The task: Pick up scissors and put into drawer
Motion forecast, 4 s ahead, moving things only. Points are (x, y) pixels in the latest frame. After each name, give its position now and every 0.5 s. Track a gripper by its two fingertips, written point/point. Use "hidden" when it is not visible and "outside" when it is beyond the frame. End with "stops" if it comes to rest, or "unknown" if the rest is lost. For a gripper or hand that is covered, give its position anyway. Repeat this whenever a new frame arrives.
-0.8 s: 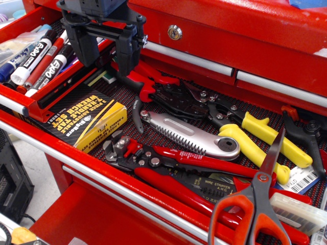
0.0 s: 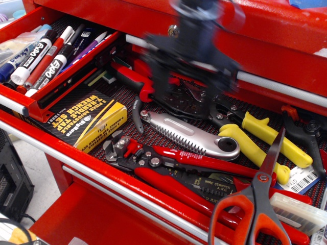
orange and gray scissors: (257, 200) (257, 200) (257, 200) (257, 200) (240, 191) (174, 146) (75, 97) (21, 69) (2, 36)
black robot gripper: (160, 101)/(203, 114) (238, 148)/(287, 162) (247, 166)/(297, 183) (239, 180)/(288, 195) (226, 177)/(261, 188) (174, 136)/(198, 146) (86, 93)/(103, 104) (33, 74)/(45, 81) (12, 48)/(22, 51)

